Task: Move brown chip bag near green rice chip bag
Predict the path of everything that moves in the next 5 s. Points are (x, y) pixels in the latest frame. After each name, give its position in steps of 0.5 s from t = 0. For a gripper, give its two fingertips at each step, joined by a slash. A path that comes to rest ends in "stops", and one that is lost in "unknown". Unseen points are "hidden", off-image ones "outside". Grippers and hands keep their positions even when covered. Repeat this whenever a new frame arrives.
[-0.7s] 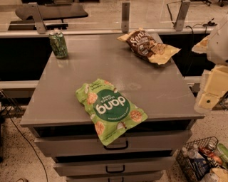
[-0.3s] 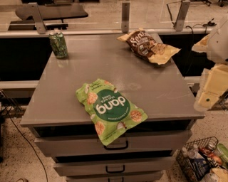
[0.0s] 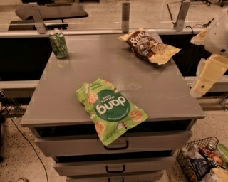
brown chip bag: (148, 47) (148, 47) (148, 47) (148, 47) (148, 47) (148, 47) (148, 47) (147, 47) (145, 45) (141, 44) (135, 44)
robot gripper: (194, 95)/(191, 42) (179, 71)/(181, 25) (175, 60)/(179, 15) (175, 57)/(179, 12) (166, 61)/(176, 18) (155, 64)/(169, 27) (148, 62)/(164, 33) (144, 63)/(158, 37) (143, 60)/(153, 44) (145, 55)/(150, 48) (147, 45)/(150, 40)

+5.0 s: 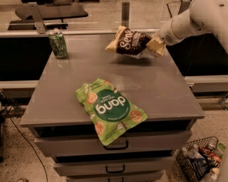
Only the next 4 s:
brown chip bag: (135, 44) (127, 42) (118, 47) (109, 56) (101, 64) (100, 66) (102, 67) stops
robot gripper: (147, 45)/(150, 40) (141, 44)/(145, 38) (133, 49)/(137, 43) (124, 57)/(127, 50) (115, 65)/(118, 58) (112, 73)/(117, 60) (111, 84)/(121, 56) (128, 77)/(140, 46) (146, 70)/(159, 37)

